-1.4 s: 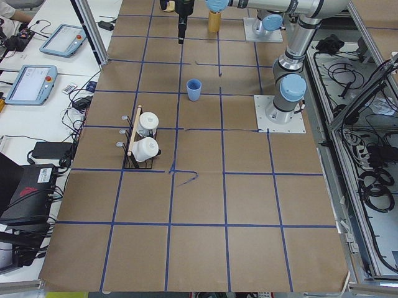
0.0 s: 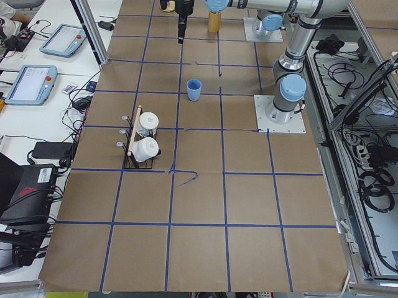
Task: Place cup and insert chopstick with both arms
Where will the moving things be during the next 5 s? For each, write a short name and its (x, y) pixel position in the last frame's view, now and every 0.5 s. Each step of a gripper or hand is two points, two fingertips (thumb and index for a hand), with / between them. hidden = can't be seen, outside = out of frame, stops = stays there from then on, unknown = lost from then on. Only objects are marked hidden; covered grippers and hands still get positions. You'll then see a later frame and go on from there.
blue plastic cup: (194, 90) (194, 90) (194, 90) (194, 90) (194, 90) (194, 90) (194, 90) (195, 89) (192, 79) (189, 68) (186, 57)
person's hand: outside outside (26, 4)/(25, 7) (62, 13)/(66, 17) (70, 16)/(75, 20) stops
robot's left gripper: (181, 44)/(182, 32) (181, 44)/(182, 33) (181, 44)/(182, 33) (181, 62)/(182, 49) (186, 96)/(185, 82) (190, 97)/(189, 84) (194, 97)/(193, 86) (197, 96)/(196, 91) (192, 83)/(192, 82) (194, 62)/(194, 61) (190, 57)/(190, 56)
robot's right gripper: outside outside outside outside outside outside outside outside (224, 2)/outside (228, 4)/outside (227, 3)/(225, 0)

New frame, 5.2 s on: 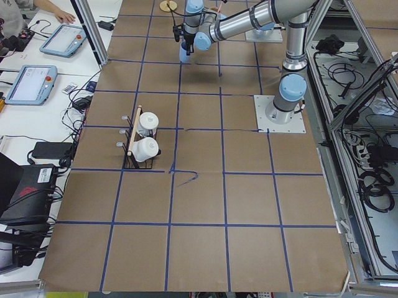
pink chopstick: (218, 11) (218, 11) (218, 11) (218, 11) hidden hidden hidden (196, 9) (195, 15) (194, 22) (193, 25)
robot's left gripper: (188, 56)/(188, 55) (186, 59)/(186, 56) (185, 56)/(183, 47) (180, 44)/(180, 33) (184, 43)/(186, 32) (181, 46)/(183, 34) stops
robot's right gripper: (227, 3)/(226, 1) (227, 3)/(226, 1) (226, 2)/(226, 1) outside outside outside outside outside outside (204, 6)/(204, 5) (202, 13)/(202, 12)

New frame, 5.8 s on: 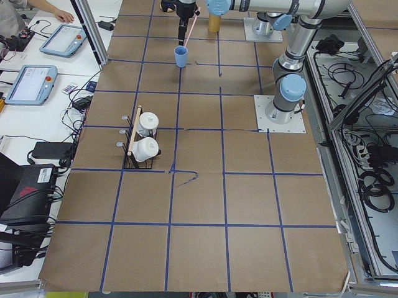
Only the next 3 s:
pink chopstick: (191, 31) (190, 34) (187, 42) (186, 46) stops
robot's right gripper: (200, 15)/(199, 15) (198, 19)/(197, 18) (197, 21)/(196, 20) (199, 15)/(195, 10) (184, 3)/outside outside outside

